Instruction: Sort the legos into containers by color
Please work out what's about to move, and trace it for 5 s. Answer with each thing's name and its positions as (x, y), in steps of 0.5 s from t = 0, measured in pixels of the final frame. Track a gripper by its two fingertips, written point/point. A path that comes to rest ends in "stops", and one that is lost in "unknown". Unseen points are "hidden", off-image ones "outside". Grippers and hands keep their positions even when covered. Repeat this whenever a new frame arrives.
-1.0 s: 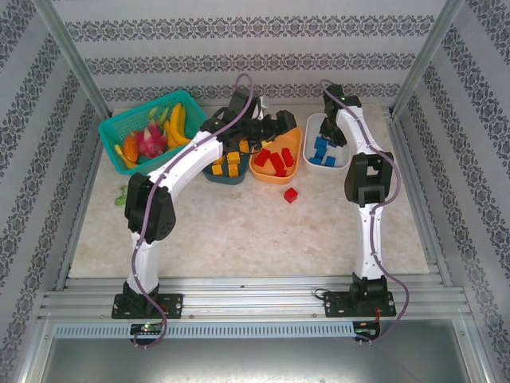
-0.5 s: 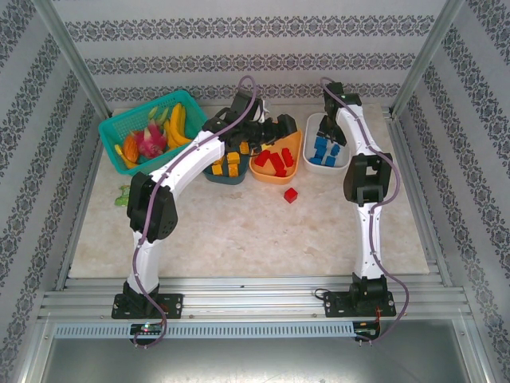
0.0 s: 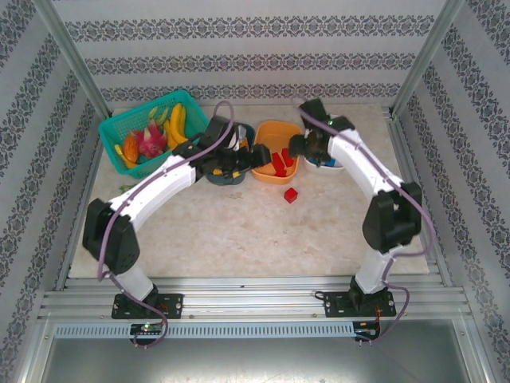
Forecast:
small red lego brick: (291, 195) (291, 195) (291, 195) (288, 188) (280, 157) (278, 140) (278, 145) stops
robot's left gripper: (246, 170)/(269, 161) (218, 203)/(243, 195) (216, 202)/(240, 193) (216, 201)/(240, 191) (227, 163)/(250, 151) (236, 143)/(258, 132) (240, 140)/(262, 130) (229, 147)/(252, 137) (181, 196)/(208, 184) (135, 204)/(167, 192) (139, 204)/(168, 203)
robot's right gripper: (297, 153)/(318, 156) (285, 201)/(307, 193) (285, 196)/(297, 191) (286, 197)/(293, 194) (275, 146)/(283, 146) (275, 137)/(282, 138) (274, 143)/(286, 145) (275, 128)/(291, 130) (303, 178)/(333, 181) (345, 185)/(376, 195) (340, 185)/(369, 189)

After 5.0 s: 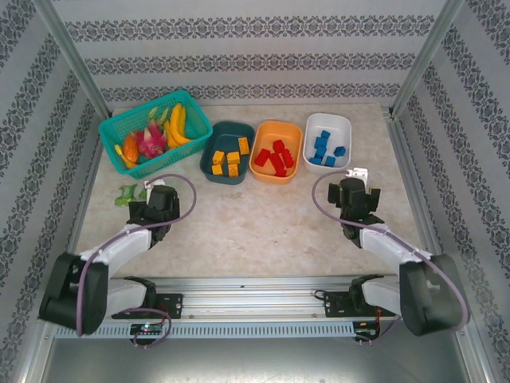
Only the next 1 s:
robot's left gripper: (139, 205)/(168, 203) (145, 182)/(172, 179) (146, 183)/(174, 181)
robot's right gripper: (340, 185)/(369, 189) (337, 174)/(365, 178) (336, 172)/(363, 176)

